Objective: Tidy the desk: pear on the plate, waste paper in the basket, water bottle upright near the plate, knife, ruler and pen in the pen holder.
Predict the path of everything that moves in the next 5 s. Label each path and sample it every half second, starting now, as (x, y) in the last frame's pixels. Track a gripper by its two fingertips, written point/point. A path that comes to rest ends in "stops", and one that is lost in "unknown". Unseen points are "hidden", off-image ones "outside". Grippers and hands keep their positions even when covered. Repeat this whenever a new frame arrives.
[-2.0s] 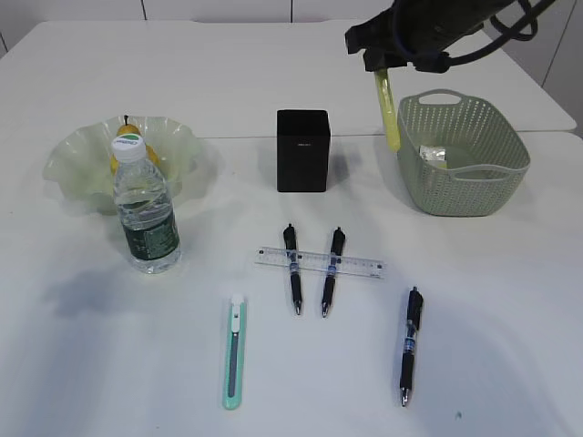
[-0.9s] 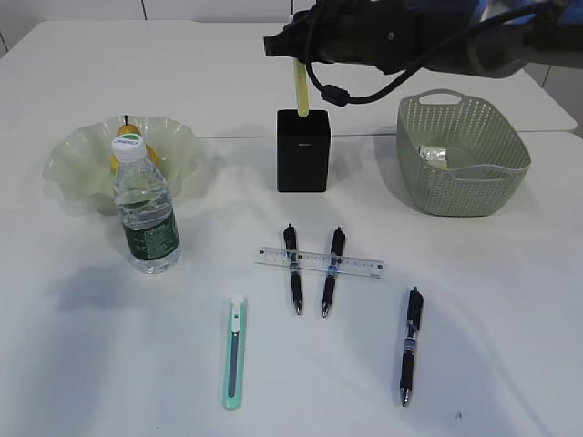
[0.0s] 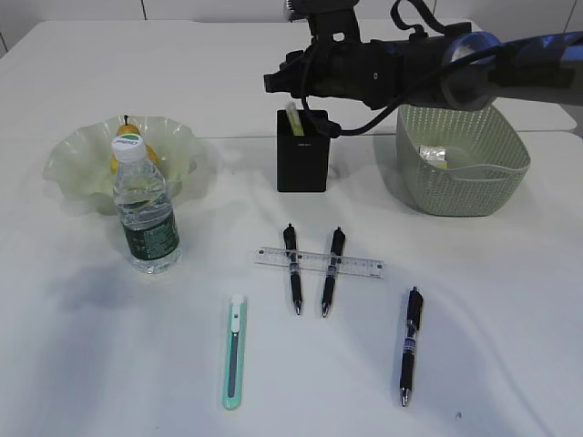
robot's left gripper: outside outside outside outside outside outside (2, 290)/(57, 289) (106, 319)/(165, 314) (177, 352)/(231, 345) (207, 353)/(257, 348) (222, 368)/(272, 366)
robot's right gripper: (284, 73)/(302, 69) (282, 83)/(305, 77) (291, 92)/(314, 85) (333, 90)/(360, 83) (409, 100)/(443, 92) (497, 228)/(533, 216) (491, 231)/(528, 219) (489, 229)/(527, 220) (490, 230)/(528, 221) (498, 227)/(536, 217) (498, 225)/(536, 214)

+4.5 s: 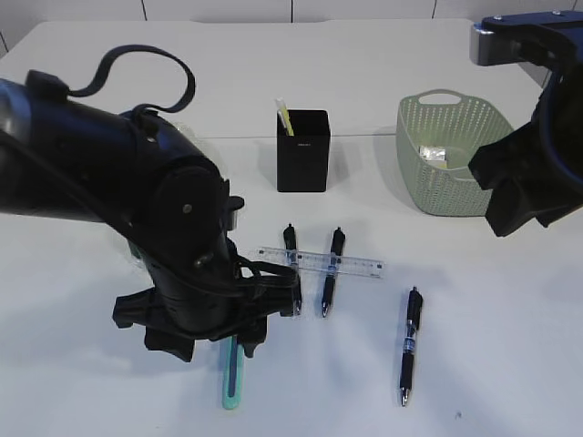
mint green utility knife: (235, 351) (235, 351) (235, 351) (235, 351) (234, 351) (234, 351) (233, 351) (233, 351) (233, 352) (234, 337) (240, 290)
robot's left gripper: (207, 355)/(256, 350) (222, 369)/(272, 366) (223, 381)/(273, 378) (227, 392)/(272, 390) (233, 397)/(278, 394) (236, 399)/(277, 396) (236, 410)/(249, 409) (236, 409)/(250, 409) (238, 409)/(248, 409) (232, 406)/(243, 406) (238, 346)/(249, 346)

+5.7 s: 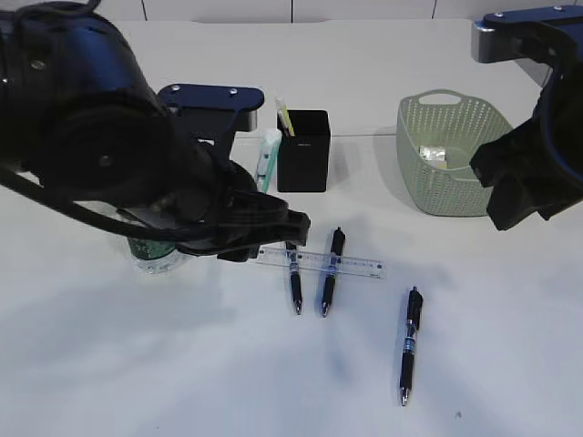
mint green utility knife: (261, 190) (308, 151) (301, 130) (291, 128) (281, 126) (294, 117) (310, 110) (327, 105) (336, 100) stops
robot's left gripper: (248, 248)/(258, 249) (294, 216)/(304, 218) (287, 201)/(297, 202) (296, 216)/(306, 218) (277, 197)/(286, 198) (293, 190)/(303, 192) (307, 186)/(316, 187) (325, 180)/(335, 182) (335, 178)/(345, 179) (335, 177)/(345, 178) (314, 176)/(355, 181)
robot's right gripper: (500, 221)/(538, 210) (500, 219)/(538, 209) (502, 209)/(540, 197) (456, 191)/(489, 181) (403, 127)/(435, 121) (343, 87)/(373, 91) (310, 67)/(338, 77) (307, 49)/(335, 62) (316, 47)/(332, 55) (323, 50)/(333, 54) (322, 47)/(331, 51)

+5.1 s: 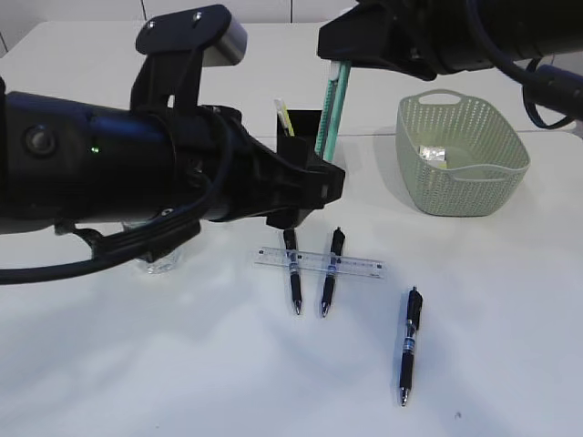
mint green utility knife: (335, 96) (341, 92) (340, 90) (316, 92) (306, 74) (317, 68) (319, 76) (315, 93) (313, 123) (315, 135) (315, 137)
robot's left gripper: (300, 174)/(347, 181) (209, 118)/(259, 123) (118, 175)/(162, 171) outside/(33, 185) outside outside/(33, 247) (5, 260)/(44, 239) (17, 239)/(54, 218) (17, 239)/(55, 218) (17, 239)/(55, 218) outside/(38, 235)
robot's right gripper: (322, 46)/(332, 51) (337, 27)/(347, 31) (340, 26)/(350, 30) (307, 42)/(316, 45) (303, 23)/(311, 26) (314, 22)/(321, 24) (313, 35)/(320, 37) (309, 52)/(316, 53) (309, 80)/(316, 80) (300, 78)/(323, 81) (292, 51)/(316, 54)

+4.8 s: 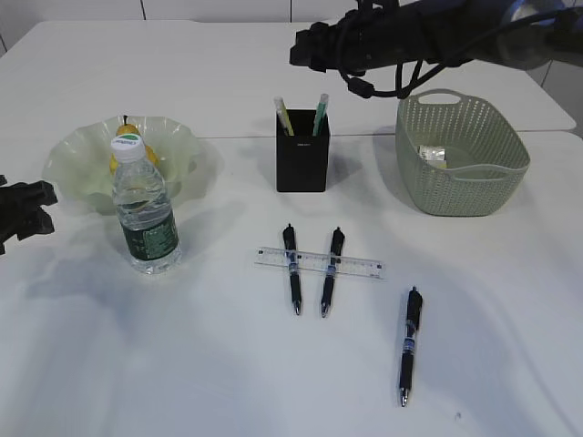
robot's left gripper: (6, 245)/(46, 228) outside/(24, 262) outside/(11, 295) outside outside outside outside outside outside stops
robot's right gripper: (292, 57)/(316, 60) (315, 66)/(342, 68) (363, 82)/(394, 83) (406, 73)/(441, 74) (465, 181)/(502, 172) (395, 213)/(421, 192) (330, 201)/(341, 177) (275, 234)/(285, 209) (253, 244)/(263, 221) (259, 263)/(269, 241) (260, 271)/(272, 245)

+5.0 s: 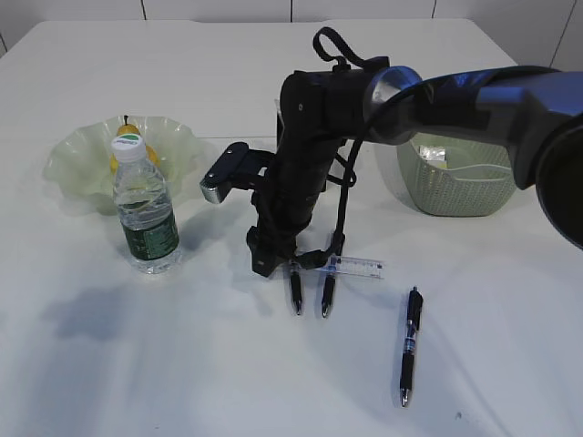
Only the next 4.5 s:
clear plastic ruler: (320, 262) (320, 262) (320, 264) (322, 270) (323, 271) (321, 258) (320, 229) (355, 138) (379, 63) (348, 72)
robot's right gripper: (260, 272)/(272, 245) (261, 276)/(273, 249) (261, 275)/(272, 248) (262, 276)/(272, 254) (265, 273)/(272, 256) (259, 254)/(267, 237) (260, 223)/(269, 207) (294, 127)/(306, 113) (322, 9)/outside (303, 22)/(321, 15)

